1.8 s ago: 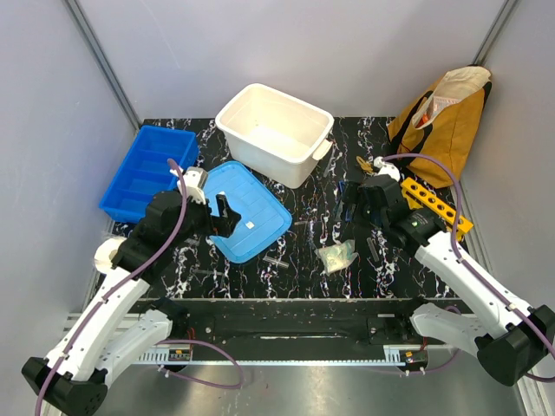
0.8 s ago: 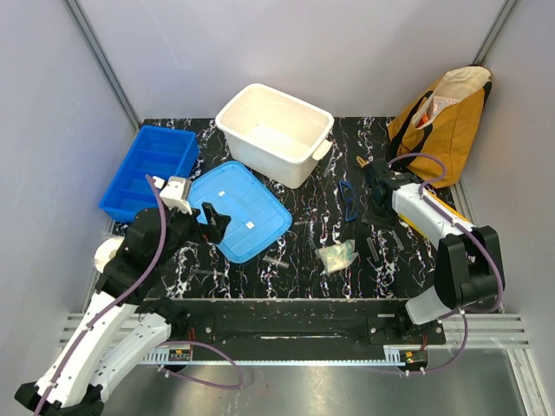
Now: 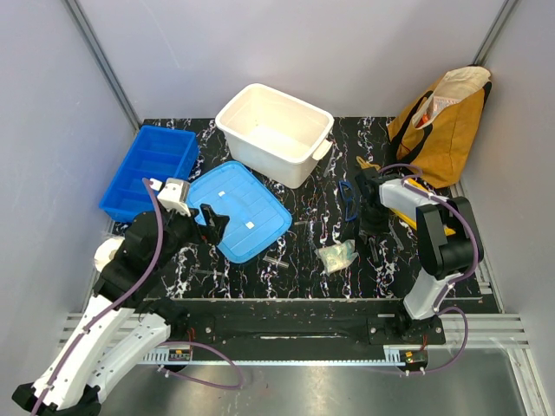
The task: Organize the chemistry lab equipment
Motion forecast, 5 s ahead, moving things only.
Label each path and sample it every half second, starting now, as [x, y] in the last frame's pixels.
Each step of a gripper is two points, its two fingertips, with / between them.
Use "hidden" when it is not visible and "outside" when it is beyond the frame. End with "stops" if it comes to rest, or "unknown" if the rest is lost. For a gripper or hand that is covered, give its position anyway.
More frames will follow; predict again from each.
clear glass test tube: [373, 250] [371, 250] [368, 250] [346, 224] [311, 231] [310, 228] [310, 226] [310, 224] [304, 222] [294, 222] [288, 224]
robot's left gripper: [200, 210]/[228, 216] [202, 211]/[229, 217] [209, 214]/[233, 220] [253, 217]/[269, 221] [291, 226]/[303, 227] [300, 227]/[309, 228] [307, 229]/[312, 230] [308, 230]/[311, 231] [303, 232]/[305, 233] [290, 234]/[291, 236] [280, 237]/[282, 239]
robot's right gripper: [367, 242]/[376, 243] [367, 242]/[372, 243] [369, 239]/[371, 239] [347, 211]/[349, 212] [312, 218]/[314, 219] [309, 212]/[311, 213] [310, 214]/[311, 215] [309, 214]/[310, 215] [308, 219]/[313, 223] [309, 219]/[315, 221] [299, 221]/[305, 225]

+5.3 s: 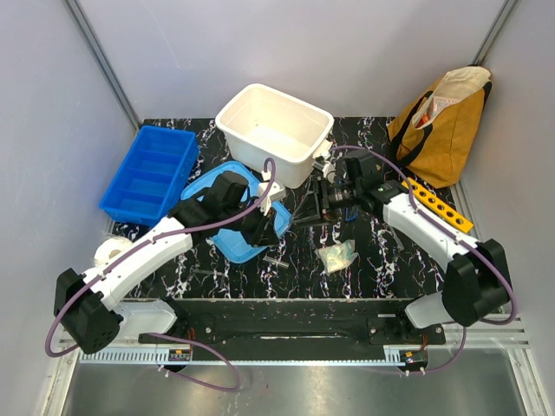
clear glass test tube: [284, 226] [284, 228] [285, 227] [305, 218] [377, 190] [403, 178] [408, 176] [409, 176] [407, 181] [404, 188] [402, 192]
robot's left gripper: [278, 240]/[279, 242] [278, 240]/[279, 241] [277, 240]/[279, 242] [266, 224]/[282, 244] [237, 221]/[261, 238] [230, 214]/[255, 231] [227, 213]/[254, 228] stops
robot's right gripper: [290, 221]/[296, 225] [284, 226]/[287, 227] [284, 226]/[285, 227] [305, 210]/[306, 211] [381, 179]/[383, 180] [417, 181]/[420, 182] [414, 180]/[416, 181] [416, 178]/[418, 179] [412, 182]/[414, 183] [408, 188]/[410, 189] [403, 189]/[410, 193]

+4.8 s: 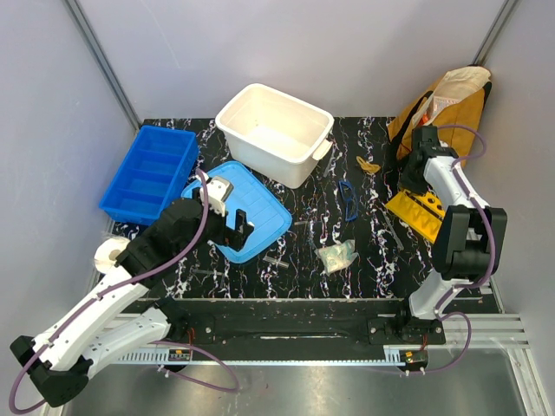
clear glass test tube: [276, 262] [276, 262] [276, 262] [276, 262] [276, 261] [276, 261] [277, 260] [262, 229] [258, 224] [257, 220] [261, 219]
robot's left gripper: [225, 212]/[253, 226] [224, 217]/[252, 226] [199, 227]/[223, 217] [191, 232]/[212, 218] [189, 233]/[209, 217] [190, 234]/[210, 219] [209, 237]/[223, 226] [242, 232]/[251, 228] [256, 234]/[263, 231] [263, 233]/[265, 233] [263, 229]/[265, 230]
robot's right gripper: [405, 191]/[410, 193] [393, 181]/[400, 184] [299, 224]/[307, 223] [269, 254]/[278, 248] [266, 260]/[274, 254] [271, 260]/[275, 256] [272, 253]/[275, 252] [259, 217]/[262, 217] [255, 220]/[257, 220] [257, 218]/[259, 218] [280, 203]/[288, 204]

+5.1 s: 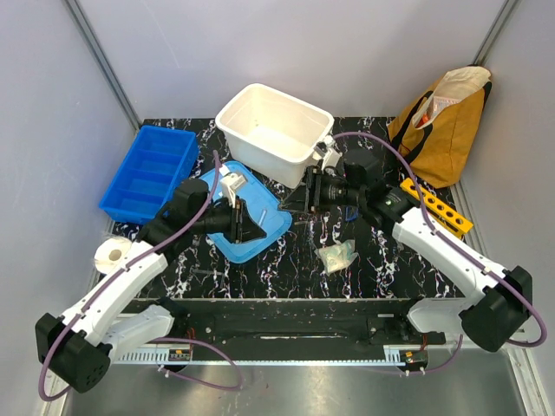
clear glass test tube: [262, 219] [264, 228] [264, 231] [264, 230] [296, 209] [372, 179] [415, 179] [413, 184] [410, 190] stops
robot's left gripper: [264, 232]/[266, 233] [265, 240]/[267, 242] [265, 241]/[267, 243] [265, 241]/[267, 243] [253, 229]/[272, 246] [248, 226]/[267, 243] [240, 221]/[262, 236] stops
robot's right gripper: [279, 207]/[287, 208] [272, 222]/[279, 224] [265, 223]/[271, 224] [263, 226]/[265, 227] [289, 197]/[291, 198] [389, 167]/[392, 169] [428, 180]/[431, 182] [422, 186]/[424, 188] [418, 190]/[420, 192] stops

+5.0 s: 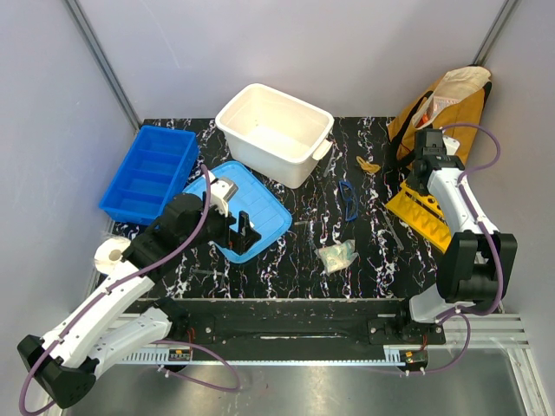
clear glass test tube: hidden hidden hidden hidden [189, 242] [189, 242] [189, 242] [189, 242] [189, 242] [189, 240] [222, 197]
robot's left gripper: [237, 220]/[260, 235] [237, 221]/[260, 235] [236, 221]/[260, 235] [219, 219]/[247, 223] [188, 227]/[211, 216] [187, 236]/[200, 224] [186, 236]/[193, 226] [188, 243]/[193, 235] [189, 244]/[193, 238] [189, 244]/[191, 242] [220, 200]/[223, 199]
robot's right gripper: [418, 190]/[420, 191] [418, 193]/[421, 194] [416, 200]/[418, 201] [411, 200]/[419, 204] [394, 187]/[405, 192] [353, 193]/[363, 196] [347, 190]/[357, 192] [347, 190]/[356, 193] [347, 191]/[357, 193] [346, 193]/[356, 195] [336, 187]/[345, 189]

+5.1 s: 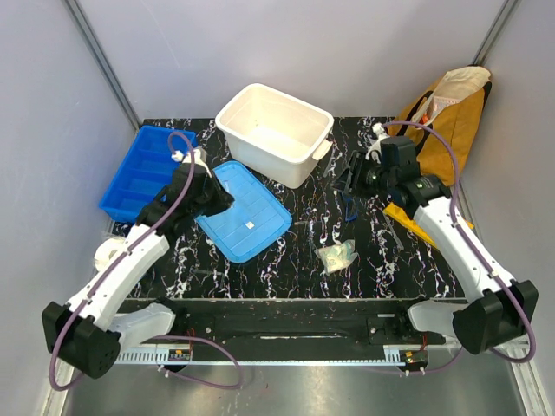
clear glass test tube: [227, 190] [261, 212] [268, 222] [268, 223] [314, 208] [392, 185] [426, 197] [424, 201] [421, 204] [417, 207] [415, 208]
robot's left gripper: [229, 199]/[231, 199] [262, 221]/[264, 222] [265, 227]/[267, 229] [266, 229]/[267, 230] [249, 222]/[270, 235] [234, 215]/[258, 225] [227, 212]/[253, 222] stops
robot's right gripper: [331, 186]/[340, 188] [281, 198]/[289, 200] [267, 213]/[273, 214] [268, 213]/[270, 214] [292, 191]/[294, 191] [392, 176]/[395, 177] [435, 201]/[437, 202] [435, 197]/[437, 198] [432, 197]/[434, 199] [429, 201]/[431, 202] [424, 204]/[428, 207]

